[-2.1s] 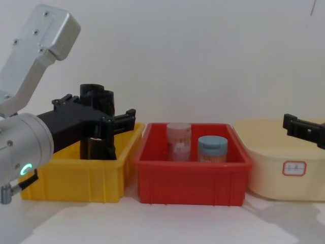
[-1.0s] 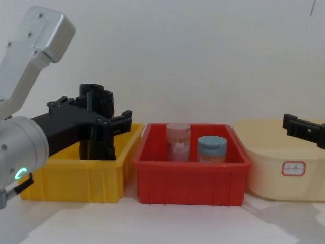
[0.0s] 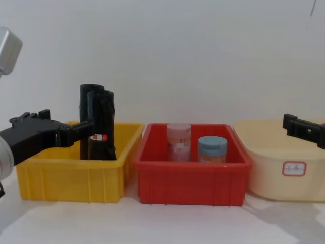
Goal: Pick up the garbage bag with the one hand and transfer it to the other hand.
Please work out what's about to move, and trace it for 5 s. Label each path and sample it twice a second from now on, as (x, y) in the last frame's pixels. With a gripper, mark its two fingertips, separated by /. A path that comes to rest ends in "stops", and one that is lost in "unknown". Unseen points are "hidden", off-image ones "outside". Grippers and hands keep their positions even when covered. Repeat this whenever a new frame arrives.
black garbage bag roll: (101, 138) (101, 138) (101, 138) (101, 138) (101, 138) (102, 138) (106, 137) (100, 118) (114, 85) (152, 70) (197, 69)
robot's left gripper: (52, 113)/(95, 121) (63, 112)/(102, 118) (81, 110)/(118, 115) (86, 107)/(123, 112) (86, 104)/(122, 109) (99, 104)/(131, 109) (106, 101)/(124, 103) (102, 81)/(117, 83) (114, 44)/(128, 47) (155, 28)/(168, 30) (205, 31)/(217, 31)

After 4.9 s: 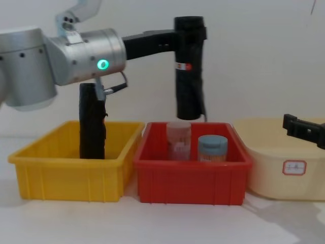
black garbage bag roll: (189, 68) (229, 73) (249, 74) (255, 74) (258, 74) (258, 74) (258, 74) (258, 74) (258, 74) (259, 73) (262, 72)
robot's left gripper: (194, 30)/(206, 31) (235, 36)/(246, 35) (257, 34)/(269, 34) (264, 33)/(277, 32) (266, 32)/(279, 31) stops
robot's right gripper: (284, 116)/outside (284, 116)/outside (284, 116)/outside (284, 116)/outside (280, 109)/outside (266, 102)/(311, 91) (253, 108)/(297, 98) (240, 109)/(282, 98) (229, 108)/(271, 98) (228, 104)/(268, 95) (237, 102)/(268, 94)

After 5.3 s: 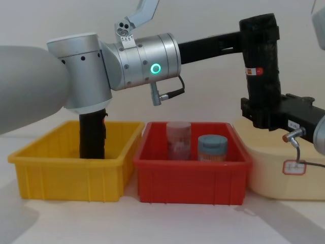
black garbage bag roll: (263, 71) (267, 69) (282, 68) (311, 67) hidden hidden hidden hidden hidden hidden hidden
robot's left gripper: (267, 32)/(279, 31) (264, 32)/(284, 31) (258, 33)/(290, 30) (258, 33)/(290, 30) (258, 33)/(290, 30) (258, 33)/(290, 30) (255, 31)/(288, 29) (223, 23)/(258, 23) (176, 8)/(212, 13) outside/(177, 5) outside/(168, 3)
robot's right gripper: (243, 99)/(266, 93) (245, 96)/(267, 91) (256, 96)/(279, 92) (295, 92)/(318, 90) outside outside outside (309, 53)/outside (281, 64)/outside (245, 85)/(287, 71) (220, 107)/(260, 90)

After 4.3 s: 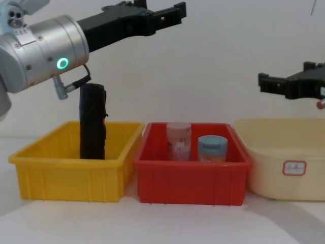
toothpick jar with blue lid: (212, 160) (212, 160) (212, 160) (212, 160) (212, 160) (212, 160) (212, 160) (212, 160) (212, 160) (215, 151) (221, 128)
robot's left gripper: (147, 0)/(185, 7) outside/(170, 4) outside/(166, 3) stops
robot's right gripper: (258, 76)/(301, 64) (229, 99)/(270, 82) (208, 119)/(247, 100) (196, 127)/(233, 110) (191, 132)/(227, 115) (194, 136)/(228, 117) (195, 141)/(229, 123) (197, 146)/(230, 128) (194, 149)/(227, 131) (198, 147)/(222, 135) (200, 136)/(223, 126)

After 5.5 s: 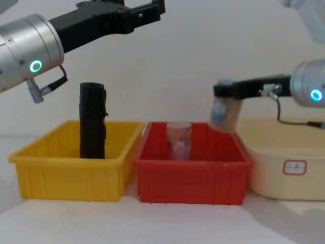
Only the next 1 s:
toothpick jar with blue lid: (226, 106) (252, 128) (278, 149)
robot's right gripper: (217, 85)/(242, 80) (250, 74)/(275, 68) (266, 92)/(296, 83)

